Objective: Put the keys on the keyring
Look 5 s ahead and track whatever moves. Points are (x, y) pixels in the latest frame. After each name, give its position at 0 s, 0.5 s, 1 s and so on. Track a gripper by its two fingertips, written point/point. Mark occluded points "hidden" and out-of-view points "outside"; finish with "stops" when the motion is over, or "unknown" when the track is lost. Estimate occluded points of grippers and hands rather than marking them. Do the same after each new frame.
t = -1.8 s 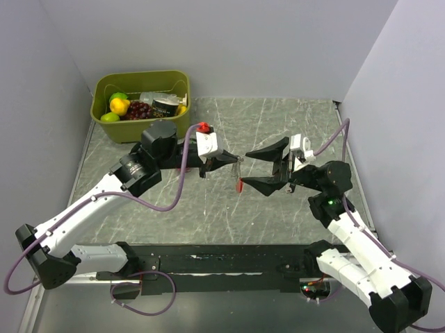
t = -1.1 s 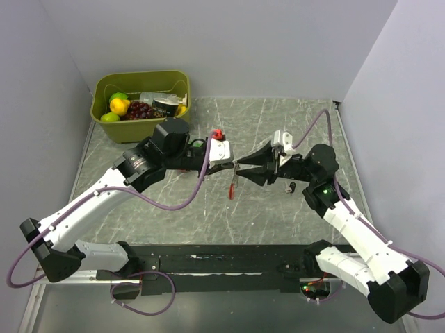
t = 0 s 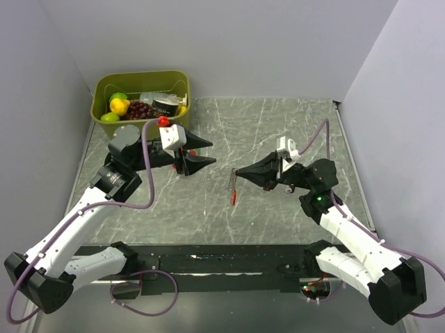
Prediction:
metal keyring holder with red handle: (233, 187) (234, 188) (236, 190) (236, 190) (235, 189) (236, 190) (238, 186) (236, 186) (231, 189) (230, 194) (225, 200)
robot's left gripper: (212, 144)/(216, 159) (223, 156)/(223, 165) (233, 166)/(232, 171) (234, 169)/(234, 172) (234, 170)/(234, 175) (237, 170)/(237, 172) (238, 169)/(238, 169) (235, 165)/(235, 165) (229, 173)/(229, 173) (231, 174)/(231, 174) (227, 188)/(227, 188)
robot's right gripper: (236, 171)/(236, 171) (238, 172)/(238, 172) (238, 173)/(238, 173) (238, 172)/(238, 172) (238, 170)/(238, 170) (238, 170)/(238, 170) (239, 168)/(239, 168) (241, 185)/(244, 157) (240, 185)/(244, 158) (237, 184)/(241, 159) (236, 187)/(242, 165)

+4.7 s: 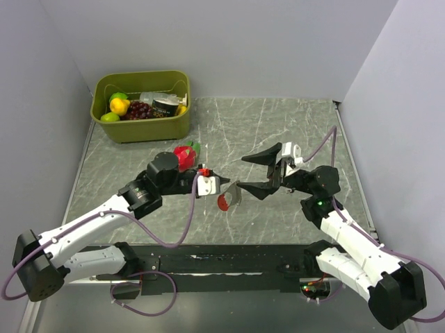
metal keyring holder with red handle: (230, 196) (226, 203) (232, 209) (222, 230) (221, 232) (221, 232) (220, 232) (214, 228) (216, 218) stops
robot's left gripper: (229, 180)/(229, 180) (228, 192)/(228, 192) (235, 196)/(235, 196) (222, 187)/(225, 191) (213, 174)/(226, 186) (209, 182)/(222, 189) (206, 182)/(219, 188) (204, 179)/(218, 186) (204, 180)/(218, 186) (206, 186)/(218, 191) (206, 193)/(216, 196)
robot's right gripper: (237, 182)/(242, 158) (237, 191)/(243, 170) (238, 193)/(245, 174) (238, 191)/(248, 173) (236, 185)/(249, 174) (231, 212)/(244, 206) (230, 219)/(238, 216) (232, 219)/(232, 219) (231, 211)/(245, 207) (240, 207)/(251, 206) (235, 215)/(241, 216)

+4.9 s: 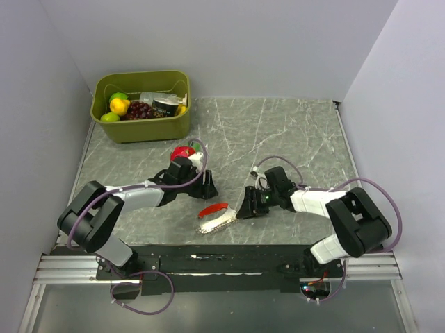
metal keyring holder with red handle: (216, 218) (217, 211) (222, 210) (229, 216) (229, 216) (229, 216) (227, 219) (222, 223) stops
robot's left gripper: (207, 191)/(217, 193) (206, 198)/(214, 199) (210, 204)/(214, 204) (209, 204)/(215, 205) (215, 187)/(223, 189) (216, 187)/(223, 189) (220, 204)/(225, 206) (223, 205)/(228, 207) (223, 201)/(229, 203) (220, 190)/(229, 193) (222, 194)/(231, 197)
robot's right gripper: (237, 216)/(243, 217) (239, 214)/(239, 214) (238, 199)/(241, 198) (238, 194)/(251, 192) (238, 194)/(247, 194) (236, 191)/(242, 190) (237, 205)/(242, 206) (232, 204)/(240, 205) (237, 198)/(242, 199) (245, 203)/(245, 203) (238, 206)/(238, 206)

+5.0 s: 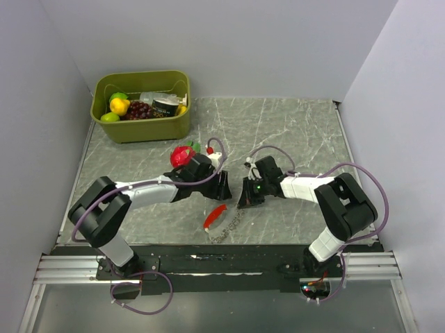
robot's left gripper: (222, 193)/(231, 196) (229, 197)/(236, 199) (230, 202)/(236, 203) (230, 207)/(235, 208) (232, 207)/(237, 207) (235, 201)/(240, 202) (233, 201)/(240, 203) (236, 204)/(241, 205) (238, 205)/(238, 205) (234, 196)/(239, 198) (231, 204)/(237, 207)
robot's right gripper: (238, 206)/(238, 206) (236, 206)/(236, 206) (238, 203)/(238, 203) (246, 201)/(246, 201) (246, 202)/(246, 202) (246, 204)/(246, 204) stops

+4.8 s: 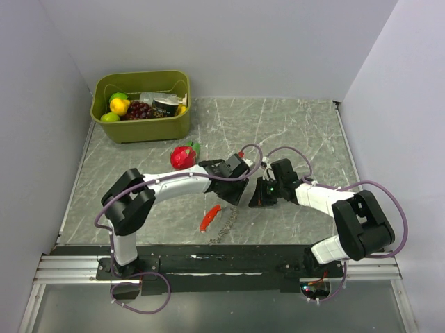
metal keyring holder with red handle: (218, 223) (218, 223) (218, 223) (219, 218) (226, 204) (231, 194) (224, 197) (219, 197) (219, 195) (224, 191) (225, 196)
robot's left gripper: (231, 200)/(237, 204) (230, 204)/(234, 207) (231, 207)/(231, 207) (229, 202)/(229, 202) (230, 188)/(230, 188) (227, 188)/(227, 188) (226, 184)/(226, 184) (222, 180)/(222, 180) (223, 179)/(223, 179) (226, 181)/(226, 181) (227, 182)/(227, 182)
robot's right gripper: (250, 205)/(250, 205) (249, 205)/(249, 205) (249, 205)/(249, 205) (249, 203)/(250, 203) (239, 190)/(250, 184) (239, 190)/(245, 178) (252, 174)/(267, 172) (274, 181)/(290, 184) (279, 183)/(290, 185) (282, 189)/(291, 191) (285, 191)/(291, 192)

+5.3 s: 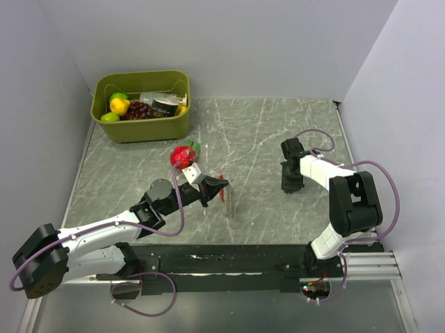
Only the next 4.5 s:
small black-headed key: (291, 187) (291, 189) (292, 190) (281, 179) (262, 173) (256, 176) (255, 178) (247, 180) (240, 183) (239, 186)
robot's right gripper: (287, 191)/(291, 192) (290, 192)/(291, 193) (291, 191)/(291, 191) (282, 177)/(282, 177) (262, 167)/(262, 167) (258, 170)/(258, 170) (257, 170)/(257, 170) (248, 173)/(248, 173) (240, 176)/(240, 176) (240, 179)/(240, 179)

